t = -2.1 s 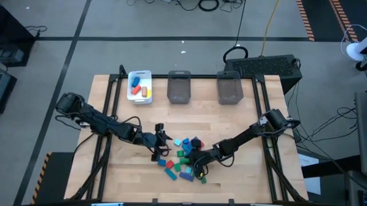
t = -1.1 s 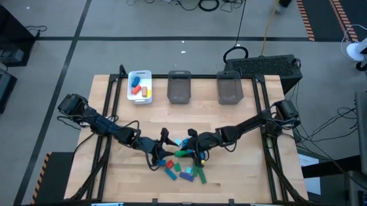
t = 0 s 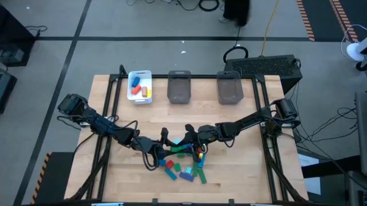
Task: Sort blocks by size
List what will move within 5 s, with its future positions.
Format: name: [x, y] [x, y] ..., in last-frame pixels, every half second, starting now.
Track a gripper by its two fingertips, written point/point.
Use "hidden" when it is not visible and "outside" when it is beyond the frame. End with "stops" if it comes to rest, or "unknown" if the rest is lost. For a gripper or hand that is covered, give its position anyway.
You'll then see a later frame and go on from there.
green cylinder: [177, 148] [165, 126] [153, 104] [142, 87] [141, 82] hidden [146, 82] stops
robot's left gripper: [179, 147]/[177, 152] [174, 133]/[174, 138] [154, 102]/[157, 107] [140, 84]/[144, 88] [138, 81]/[142, 84] [136, 80]/[140, 82] [135, 79]/[141, 83] [141, 76]/[148, 81] [161, 95]/[164, 104] [166, 110]/[167, 119] [173, 113]/[174, 123]
robot's right gripper: [177, 152]/[176, 147] [176, 144]/[177, 137] [177, 140]/[179, 132] [180, 147]/[181, 138] [181, 147]/[182, 138] [181, 147]/[182, 138] [182, 147]/[183, 138] [186, 140]/[188, 132] [186, 143]/[187, 135] stops

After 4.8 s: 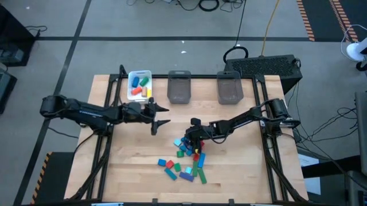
blue cube: [184, 140] [183, 139] [182, 137] [184, 136] [185, 136] [182, 136] [179, 136] [176, 137] [174, 131] [173, 124] [173, 116]
robot's left gripper: [169, 111]/[171, 121] [174, 117]/[175, 127] [175, 127]/[173, 137] [174, 131]/[172, 141] [174, 131]/[172, 141] [174, 130]/[172, 140] [175, 129]/[174, 138] [175, 131]/[173, 140] [178, 133]/[176, 141] [178, 135]/[177, 138] [176, 113]/[176, 117]
robot's right gripper: [185, 141]/[185, 136] [185, 140]/[185, 137] [183, 138]/[183, 137] [181, 135]/[182, 135] [184, 139]/[185, 132] [185, 138]/[186, 131] [182, 138]/[182, 135] [176, 139]/[176, 135] [175, 139]/[175, 135] [175, 139]/[175, 135] [183, 133]/[184, 126]

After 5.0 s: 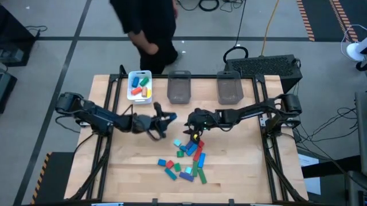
blue cube: [173, 116] [175, 93] [178, 84] [179, 84] hidden hidden [173, 97] stops
robot's left gripper: [176, 113]/[176, 117] [178, 90]/[178, 93] [179, 82]/[180, 86] [179, 83]/[180, 86] [177, 81]/[180, 87] [174, 89]/[175, 97] [171, 117]/[170, 125] [170, 125]/[169, 132] stops
robot's right gripper: [183, 133]/[184, 126] [185, 137]/[187, 130] [188, 135]/[189, 129] [193, 136]/[194, 130] [193, 137]/[195, 130] [191, 141]/[191, 135] [185, 145]/[186, 138] [181, 150]/[181, 143] [183, 151]/[183, 144] [184, 151]/[184, 144] [185, 148]/[184, 143]

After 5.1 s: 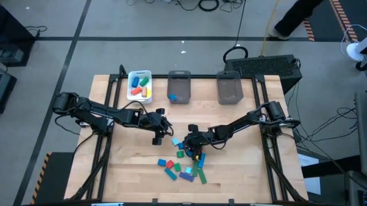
dark blue cube: [181, 146] [182, 146] [180, 144] [177, 142] [174, 141] [173, 136] [173, 128] [174, 113] [175, 95] [175, 88] [178, 83]
robot's left gripper: [172, 126]/[171, 133] [172, 126]/[171, 133] [172, 128]/[170, 135] [173, 133]/[170, 140] [176, 136]/[172, 144] [176, 140]/[174, 145] [177, 135]/[175, 139] [178, 111]/[177, 114] [176, 90]/[176, 94] [176, 86]/[176, 90] [178, 81]/[179, 84]
robot's right gripper: [185, 148]/[184, 143] [184, 149]/[183, 141] [182, 146]/[181, 142] [178, 143]/[177, 140] [175, 142]/[174, 138] [175, 142]/[174, 138] [172, 136]/[172, 130] [178, 116]/[180, 109] [186, 104]/[188, 96] [182, 112]/[183, 105] [179, 109]/[179, 102]

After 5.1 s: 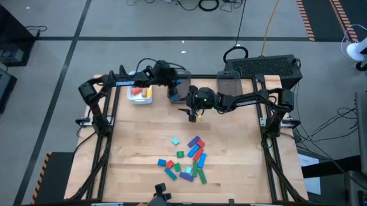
light blue cube: [175, 141] [175, 141] [175, 141] [175, 141] [175, 141] [175, 140] [176, 133] [177, 126] [177, 122] [176, 120] [175, 118]
robot's left gripper: [178, 80]/[180, 83] [176, 82]/[178, 88] [171, 96]/[173, 103] [168, 108]/[170, 115] [170, 109]/[172, 116] [169, 109]/[171, 116] [167, 111]/[169, 119] [172, 116]/[171, 125] [178, 121]/[176, 129] [179, 119]/[178, 124] [179, 119]/[178, 122]
robot's right gripper: [178, 108]/[178, 101] [179, 128]/[178, 121] [176, 140]/[174, 132] [178, 145]/[175, 135] [176, 147]/[172, 137] [176, 144]/[173, 137] [176, 141]/[174, 136] [178, 129]/[176, 124] [176, 127]/[174, 123] [176, 126]/[173, 122] [174, 122]/[173, 118]

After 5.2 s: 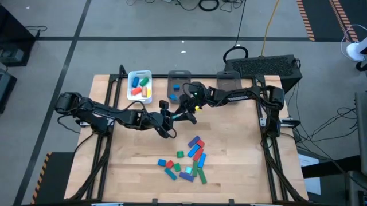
light blue cube: [174, 117] [174, 97] [176, 82] [181, 81] [186, 82] stops
robot's left gripper: [178, 114]/[177, 117] [176, 95]/[176, 98] [177, 81]/[178, 84] [180, 78]/[182, 82] [180, 77]/[181, 83] [176, 95]/[177, 101] [171, 115]/[171, 121] [171, 128]/[171, 135] [169, 136]/[169, 143] [169, 142]/[170, 149] [171, 144]/[171, 151]
robot's right gripper: [175, 120]/[174, 114] [181, 123]/[181, 118] [180, 126]/[181, 120] [188, 121]/[189, 114] [195, 118]/[197, 112] [192, 135]/[191, 128] [184, 150]/[182, 142] [180, 160]/[178, 151] [179, 159]/[178, 151] [178, 159]/[177, 148] [174, 160]/[173, 150]

